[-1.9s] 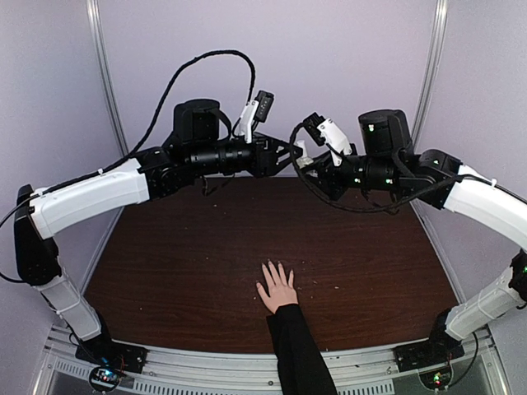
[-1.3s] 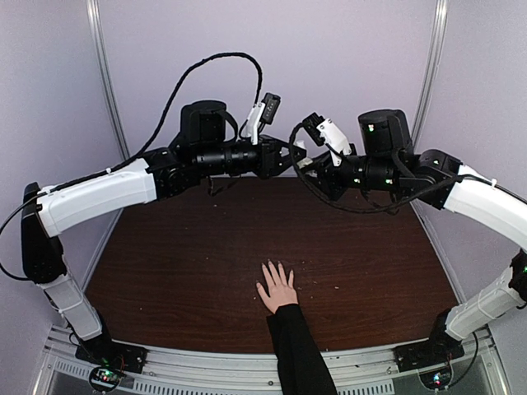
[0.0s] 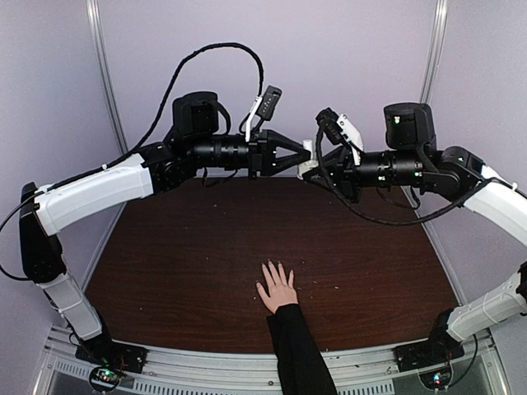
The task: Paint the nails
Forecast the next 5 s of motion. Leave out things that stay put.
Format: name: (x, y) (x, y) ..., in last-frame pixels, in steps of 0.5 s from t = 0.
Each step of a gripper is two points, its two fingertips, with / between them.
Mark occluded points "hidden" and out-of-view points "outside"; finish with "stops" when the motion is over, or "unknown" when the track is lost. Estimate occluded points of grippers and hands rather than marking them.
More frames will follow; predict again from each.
nail polish bottle with white cap: (308, 163) (304, 166) (307, 157) (305, 161) (302, 164) (299, 164) (300, 165) (300, 167) (301, 170) (300, 176) (301, 179)
robot's left gripper: (309, 155)/(310, 157) (308, 161)/(309, 169) (290, 159)/(296, 170) (283, 142)/(294, 150) (293, 140)/(302, 145) (298, 144)/(306, 149) (301, 149)/(304, 151) (303, 153)/(306, 155) (307, 149)/(308, 151) (308, 153)/(306, 157) (309, 154)/(306, 158)
robot's right gripper: (303, 177)/(306, 171) (300, 181)/(302, 174) (303, 171)/(306, 165) (303, 176)/(308, 170) (300, 179)/(305, 174) (298, 181)/(303, 175) (298, 180)/(303, 175) (297, 185)/(302, 179) (299, 183)/(301, 177) (298, 190)/(297, 184) (299, 195)/(297, 188)

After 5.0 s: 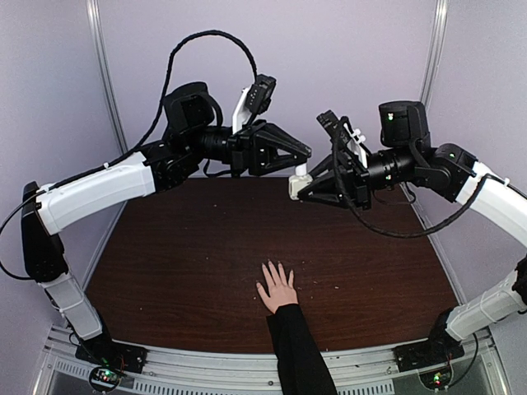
nail polish bottle with white cap: (301, 180) (302, 168) (301, 160) (298, 159) (297, 158) (298, 160) (299, 165) (298, 168) (297, 169) (301, 162) (300, 158)
robot's left gripper: (309, 154)/(306, 158) (303, 149)/(301, 159) (281, 136)/(290, 143) (288, 138)/(297, 142) (293, 142)/(299, 145) (297, 143)/(300, 145) (302, 146)/(304, 148) (306, 149)/(306, 152) (306, 147)/(303, 150) (291, 143)/(289, 152) (273, 130)/(284, 137)
robot's right gripper: (299, 195)/(297, 188) (298, 182)/(298, 175) (301, 173)/(305, 168) (297, 174)/(302, 169) (296, 174)/(301, 169) (296, 173)/(301, 168) (297, 176)/(301, 171) (296, 184)/(296, 178) (295, 184)/(293, 178) (299, 174)/(299, 167) (299, 170)/(303, 164)

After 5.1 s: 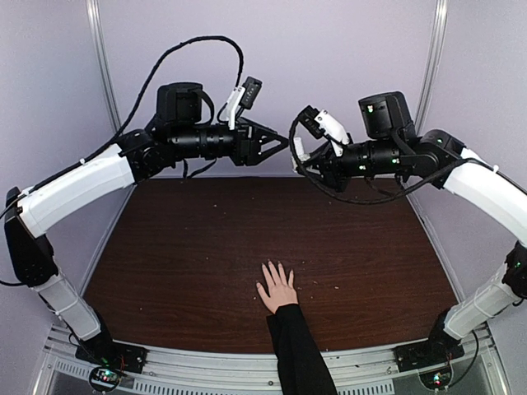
nail polish bottle with white cap: (300, 157) (296, 156) (296, 155) (296, 156) (297, 163) (296, 170) (297, 164) (300, 144) (298, 145) (293, 148) (294, 150)
robot's left gripper: (277, 135)/(287, 143) (286, 140)/(296, 145) (295, 146)/(298, 147) (297, 148)/(299, 149) (299, 152)/(300, 154) (301, 158)/(299, 161) (304, 158)/(298, 165) (292, 158)/(292, 170) (280, 138)/(289, 146) (287, 135)/(296, 141) (292, 137)/(294, 139)
robot's right gripper: (299, 170)/(303, 164) (297, 171)/(302, 165) (296, 169)/(302, 164) (297, 170)/(301, 164) (296, 175)/(299, 170) (295, 184)/(294, 178) (297, 183)/(294, 177) (299, 157)/(300, 151) (296, 157)/(301, 152) (292, 162)/(297, 157) (292, 163)/(297, 157)

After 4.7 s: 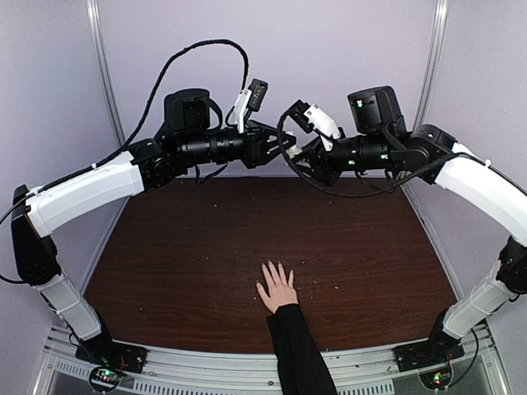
nail polish bottle with white cap: (292, 148) (294, 151) (295, 154) (295, 158) (295, 162) (295, 160) (297, 145) (296, 136) (289, 144) stops
robot's left gripper: (288, 136)/(294, 140) (293, 138)/(296, 140) (297, 144)/(298, 146) (301, 147)/(299, 150) (302, 146)/(299, 150) (304, 151)/(294, 163) (279, 150)/(284, 160) (276, 134)/(287, 143) (279, 131)/(290, 137) (284, 132)/(288, 134) (287, 135)/(290, 137)
robot's right gripper: (291, 163)/(296, 158) (293, 163)/(298, 157) (295, 169)/(298, 163) (294, 176)/(293, 169) (294, 177)/(291, 170) (294, 177)/(292, 170) (296, 151)/(299, 144) (294, 150)/(299, 144) (288, 158)/(293, 152) stops

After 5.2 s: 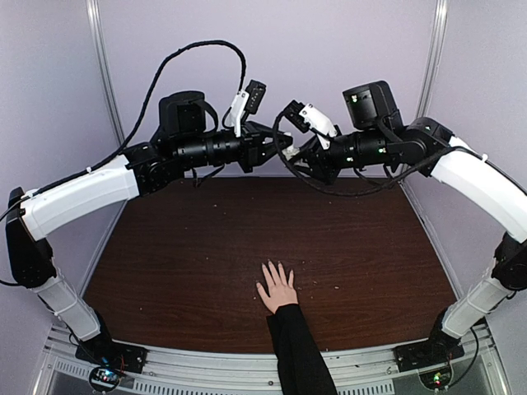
nail polish bottle with white cap: (290, 149) (294, 157) (294, 163) (295, 169) (296, 164) (298, 144) (295, 139) (292, 146) (291, 153) (289, 159) (289, 171)
robot's left gripper: (289, 139)/(291, 141) (296, 143)/(297, 146) (300, 150)/(298, 153) (302, 155)/(298, 159) (299, 153)/(290, 165) (274, 140)/(280, 152) (275, 130)/(287, 140) (282, 130)/(290, 136) (286, 134)/(290, 137) (289, 141)/(291, 145) (294, 152)/(293, 156)
robot's right gripper: (288, 165)/(293, 159) (292, 171)/(294, 165) (293, 182)/(291, 174) (295, 188)/(291, 180) (292, 184)/(290, 176) (294, 152)/(297, 145) (292, 152)/(298, 147) (286, 158)/(292, 153) (286, 161)/(291, 155) (285, 170)/(289, 163) (287, 185)/(286, 178)

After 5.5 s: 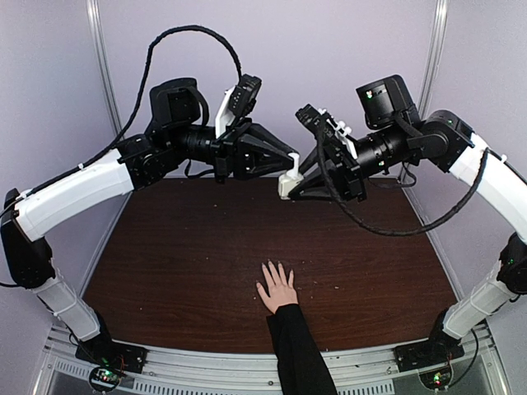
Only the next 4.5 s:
nail polish bottle with white cap: (291, 180) (289, 168) (288, 149) (288, 146) (288, 146) (286, 147) (286, 147) (287, 155) (289, 161) (290, 168)
robot's left gripper: (297, 160)/(293, 165) (285, 156)/(278, 167) (265, 142)/(269, 154) (268, 137)/(280, 147) (276, 135)/(287, 143) (279, 133)/(288, 139) (284, 135)/(288, 138) (288, 141)/(291, 144) (293, 144)/(294, 148) (296, 149)/(294, 152)
robot's right gripper: (290, 195)/(287, 187) (288, 187)/(285, 179) (286, 163)/(288, 156) (292, 151)/(298, 146) (288, 157)/(294, 152) (284, 161)/(290, 156) (284, 162)/(290, 157) (285, 169)/(289, 163) (287, 175)/(289, 169) (290, 184)/(288, 177)

